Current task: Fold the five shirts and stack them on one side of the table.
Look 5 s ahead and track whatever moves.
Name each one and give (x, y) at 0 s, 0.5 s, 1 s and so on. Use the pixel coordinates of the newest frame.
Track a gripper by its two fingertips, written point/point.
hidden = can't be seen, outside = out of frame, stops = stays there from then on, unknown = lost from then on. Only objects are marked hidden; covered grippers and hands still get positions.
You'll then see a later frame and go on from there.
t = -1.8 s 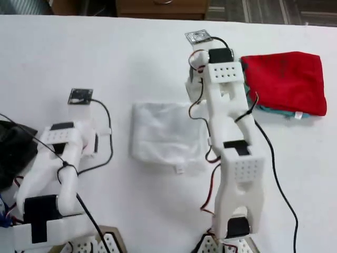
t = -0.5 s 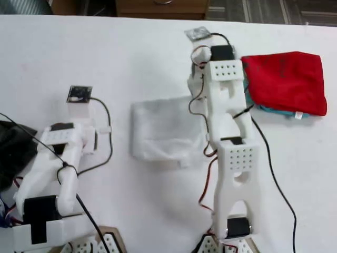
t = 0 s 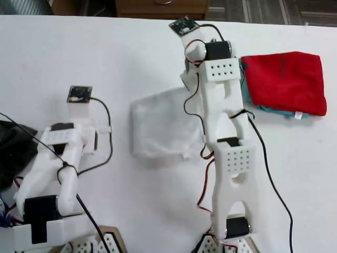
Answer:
folded white shirt: (171, 124) (171, 128) (171, 128) (171, 128) (172, 128) (174, 129) (175, 129) (175, 129) (180, 121) (237, 92) (278, 73)
right gripper: (203, 93)/(207, 91) (200, 99)/(211, 94) (203, 95)/(216, 91) (199, 122)/(212, 118) (198, 132)/(210, 129) (198, 131)/(208, 128) (199, 130)/(207, 128) (197, 128)/(204, 126) (204, 116)/(210, 114) (255, 87)/(259, 85) (297, 74)/(302, 72)

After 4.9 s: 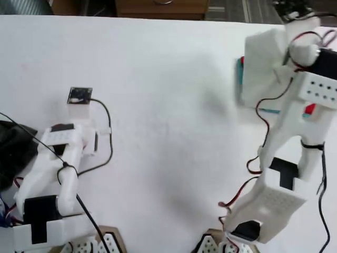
folded white shirt: (277, 72) (283, 78) (285, 81) (286, 82) stops
right gripper: (295, 72)/(300, 71) (304, 80)/(309, 78) (309, 83)/(314, 82) (312, 84)/(317, 83) (314, 85)/(321, 85) (311, 88)/(322, 88) outside outside outside (254, 156)/(268, 153) (241, 179)/(253, 177)

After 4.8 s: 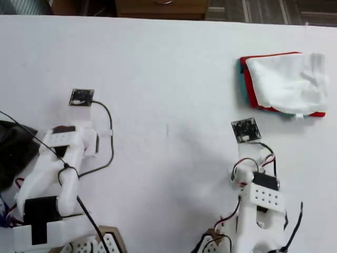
black printed shirt: (12, 152) (12, 151) (12, 151) (12, 148) (14, 138) (19, 121) (47, 116) (75, 137) (84, 147) stops
left gripper: (87, 148)/(82, 148) outside outside outside outside (24, 100)/(18, 102) (78, 104)/(74, 102) (107, 144)/(96, 135) (80, 167)/(64, 158) (38, 179)/(23, 178) (27, 186)/(11, 188)
right gripper: (242, 179)/(253, 177) (241, 180)/(252, 177) (240, 180)/(251, 178) (240, 181)/(251, 178) (240, 181)/(251, 178) (240, 181)/(251, 178) (240, 181)/(251, 178) (240, 181)/(251, 178) (230, 169)/(242, 166) (201, 150)/(214, 144) (141, 134)/(152, 126)

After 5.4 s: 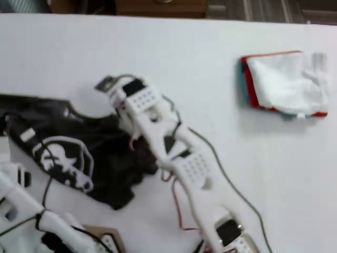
black printed shirt: (84, 148) (97, 129) (118, 118) (143, 108) (148, 107) (151, 107) (153, 107) (145, 119) (142, 125) stops
left gripper: (24, 188)/(9, 189) (27, 187)/(11, 187) (70, 178)/(54, 174) (122, 168)/(108, 157) (135, 164)/(122, 155) (116, 146)/(107, 140) (91, 124)/(86, 120) (82, 135)/(79, 131) (81, 143)/(77, 140) stops
right gripper: (132, 135)/(138, 130) (166, 102)/(171, 98) (203, 88)/(208, 86) (240, 80)/(245, 79) (248, 79)/(254, 77) (247, 84)/(253, 83) (246, 92)/(251, 91) (225, 128)/(231, 126) (226, 149)/(235, 146) (221, 173)/(232, 164) (219, 171)/(226, 167)

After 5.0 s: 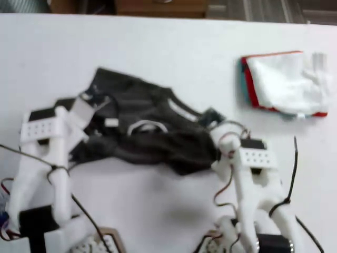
left gripper: (81, 143)/(77, 140) (78, 141)/(75, 138) (75, 139)/(72, 136) (73, 138)/(70, 134) (74, 140)/(70, 136) stops
right gripper: (219, 171)/(226, 167) (222, 167)/(228, 163) (225, 163)/(230, 159) (226, 155)/(231, 152) (220, 135)/(225, 132) (213, 115)/(219, 112) (218, 115)/(229, 113) (227, 121)/(243, 119) (226, 139)/(240, 136) (214, 155)/(229, 151) (216, 156)/(229, 152)

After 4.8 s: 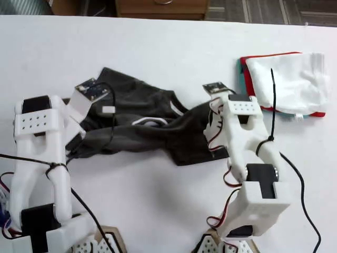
black printed shirt: (142, 122) (142, 122) (141, 122) (139, 128) (141, 132) stops
left gripper: (75, 142)/(71, 138) (75, 142)/(71, 138) (75, 142)/(72, 139) (74, 139)/(70, 135) (90, 142)/(86, 139) (103, 139)/(98, 134) (106, 122)/(100, 116) (109, 125)/(103, 116) (114, 156)/(107, 144) (120, 187)/(112, 173) (117, 192)/(108, 179)
right gripper: (214, 155)/(230, 151) (220, 156)/(227, 153) (227, 140)/(232, 139) (245, 133)/(251, 132) (261, 136)/(267, 135) (269, 138)/(274, 137) (267, 136)/(272, 136) (265, 134)/(270, 134) (265, 133)/(270, 133) stops

